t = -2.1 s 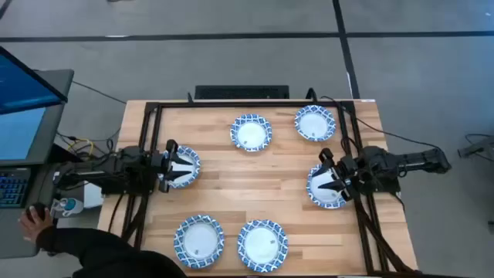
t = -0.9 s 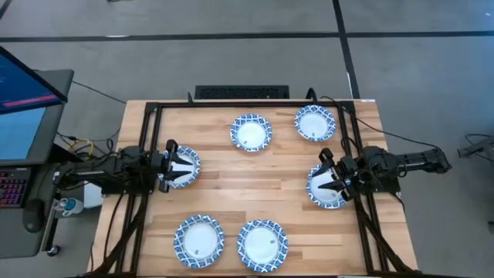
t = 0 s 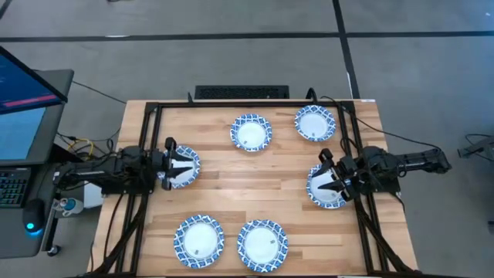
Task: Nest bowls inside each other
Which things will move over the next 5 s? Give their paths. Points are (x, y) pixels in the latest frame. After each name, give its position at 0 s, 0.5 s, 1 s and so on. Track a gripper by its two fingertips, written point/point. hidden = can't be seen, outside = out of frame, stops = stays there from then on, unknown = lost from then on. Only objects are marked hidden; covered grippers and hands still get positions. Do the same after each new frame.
robot's left gripper: (193, 161)/(193, 168) (192, 160)/(191, 166) (187, 148)/(187, 155) (188, 123)/(189, 130) (190, 125)/(191, 132) (191, 122)/(192, 129) stops
robot's right gripper: (318, 188)/(311, 177) (319, 181)/(313, 171) (325, 176)/(318, 167) (349, 155)/(338, 142) (357, 151)/(345, 138) (329, 140)/(324, 125) (308, 133)/(314, 123) (314, 130)/(319, 121) (310, 137)/(314, 129) (304, 141)/(309, 133) (304, 138)/(306, 134)

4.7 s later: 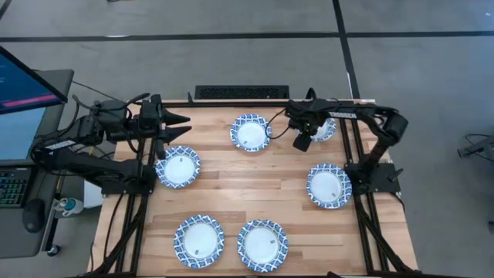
blue-patterned paper bowl: (315, 123) (303, 125) (291, 127) (276, 127) (251, 125) (247, 132) stops
robot's left gripper: (191, 119)/(192, 127) (191, 119)/(192, 127) (191, 119)/(192, 127) (191, 120)/(192, 127) (189, 119)/(190, 127) (179, 119)/(180, 126) (179, 122)/(180, 129) (179, 122)/(180, 129) (179, 124)/(180, 131) (180, 125)/(181, 132) (191, 128)/(192, 135)
robot's right gripper: (304, 141)/(308, 133) (305, 136)/(306, 136) (297, 143)/(297, 142) (277, 143)/(277, 143) (252, 138)/(252, 138) (246, 143)/(246, 142) (247, 147)/(247, 141) (248, 150)/(249, 142) (267, 158)/(266, 151) (270, 136)/(272, 130) (294, 129)/(295, 123)

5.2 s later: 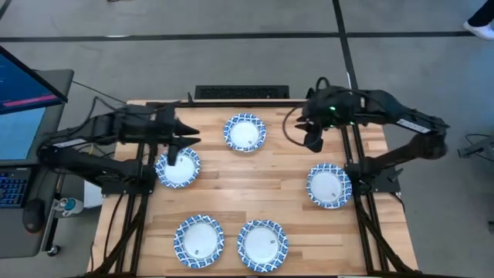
blue-patterned paper bowl: (178, 167) (178, 167) (178, 167) (178, 167) (178, 167) (178, 167) (178, 167) (181, 168) (181, 163) (187, 160) (214, 131)
robot's left gripper: (201, 133)/(202, 140) (210, 140)/(212, 146) (198, 156)/(201, 159) (191, 169)/(195, 172) (186, 173)/(190, 175) (186, 176)/(190, 178) (192, 177)/(196, 180) (195, 180)/(198, 184) (195, 172)/(199, 176) (199, 171)/(199, 171) (221, 136)/(221, 136)
robot's right gripper: (296, 128)/(297, 121) (294, 132)/(296, 126) (287, 137)/(288, 131) (275, 144)/(275, 138) (264, 156)/(263, 150) (262, 155)/(262, 149) (262, 155)/(262, 149) (263, 156)/(262, 149) (263, 156)/(263, 149) (262, 155)/(262, 148) (274, 140)/(275, 134)

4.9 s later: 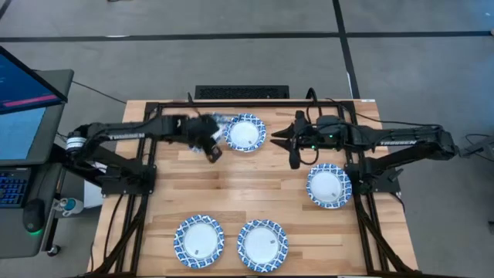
blue-patterned paper bowl: (208, 133) (235, 125) (242, 130) (246, 133) stops
robot's left gripper: (217, 142)/(217, 142) (244, 132)/(244, 132) (250, 147)/(250, 147) (255, 139)/(257, 144) (254, 148)/(255, 154) (269, 130)/(269, 138) (275, 134)/(275, 142) (275, 131)/(276, 139) (274, 130)/(274, 138) (266, 123)/(265, 132) (268, 135)/(267, 143)
robot's right gripper: (271, 141)/(272, 134) (278, 136)/(279, 131) (279, 135)/(281, 129) (280, 132)/(282, 127) (285, 145)/(286, 139) (320, 152)/(322, 146) (326, 164)/(327, 159) (324, 170)/(325, 165) (318, 171)/(319, 166) stops

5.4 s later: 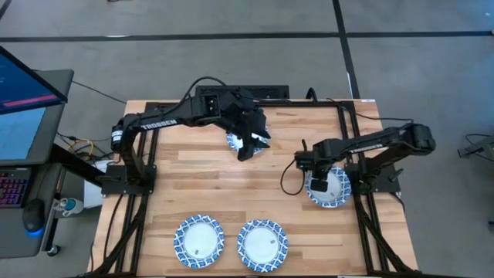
blue-patterned paper bowl: (328, 185) (323, 181) (318, 178) (318, 178) (318, 178) (318, 178) (318, 178) (317, 177) (315, 177) stops
robot's left gripper: (270, 138)/(269, 146) (269, 136)/(268, 144) (267, 132)/(267, 140) (267, 133)/(266, 141) (266, 134)/(265, 141) (265, 134)/(265, 141) (264, 134)/(264, 142) (264, 135)/(263, 143) (264, 135)/(263, 142) (263, 131)/(263, 138) (263, 129)/(263, 137)
robot's right gripper: (317, 175)/(318, 170) (310, 174)/(310, 169) (304, 171)/(305, 169) (301, 164)/(301, 161) (304, 162)/(304, 159) (299, 162)/(298, 159) (303, 166)/(302, 158) (308, 170)/(306, 159) (307, 167)/(306, 157) (309, 162)/(308, 151) (305, 167)/(304, 156)

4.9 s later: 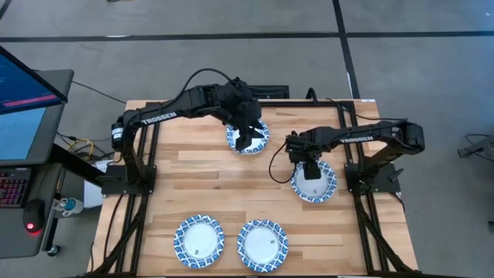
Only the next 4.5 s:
blue-patterned paper bowl: (313, 181) (311, 180) (296, 170) (265, 145) (251, 132) (245, 129) (248, 135) stops
robot's left gripper: (263, 129)/(263, 137) (263, 129)/(263, 137) (247, 118)/(248, 126) (227, 105)/(229, 112) (223, 97)/(226, 105) (220, 95)/(222, 103) (220, 94)/(222, 102) (224, 105)/(225, 112) (226, 125)/(227, 133) (233, 128)/(233, 135)
robot's right gripper: (306, 166)/(305, 156) (303, 167)/(302, 159) (297, 158)/(297, 157) (274, 120)/(274, 120) (258, 115)/(258, 115) (255, 117)/(256, 116) (254, 122)/(258, 115) (267, 149)/(269, 142) (256, 135)/(258, 127) (276, 147)/(278, 139)

